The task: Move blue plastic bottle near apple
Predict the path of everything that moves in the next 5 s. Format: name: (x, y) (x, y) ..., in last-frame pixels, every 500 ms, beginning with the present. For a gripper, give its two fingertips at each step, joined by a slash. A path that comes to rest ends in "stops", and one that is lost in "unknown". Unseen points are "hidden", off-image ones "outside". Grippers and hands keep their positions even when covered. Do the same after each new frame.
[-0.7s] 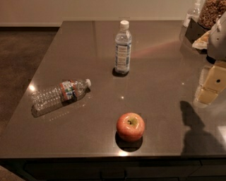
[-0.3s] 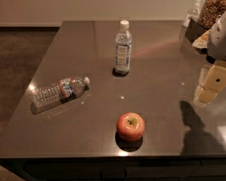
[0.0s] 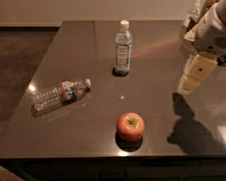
blue-labeled plastic bottle: (123, 49) (123, 49) (123, 49) (123, 49) (123, 49) (122, 49) (123, 47) (126, 46) (134, 53) (140, 63) (142, 70)
robot gripper: (182, 92)/(185, 37) (161, 76)/(173, 30) (144, 64)/(161, 25) (129, 61)/(146, 25) (118, 57)/(135, 26) (113, 51)/(124, 33) (114, 47)/(120, 38) (118, 46)/(123, 38) (126, 54)/(131, 44) (132, 65)/(137, 53) (134, 73)/(139, 60)

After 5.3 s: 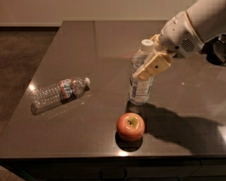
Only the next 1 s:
blue-labeled plastic bottle: (142, 74) (143, 78) (144, 79)
robot gripper: (135, 77)/(140, 65) (137, 82)/(141, 69) (138, 83)/(143, 71)

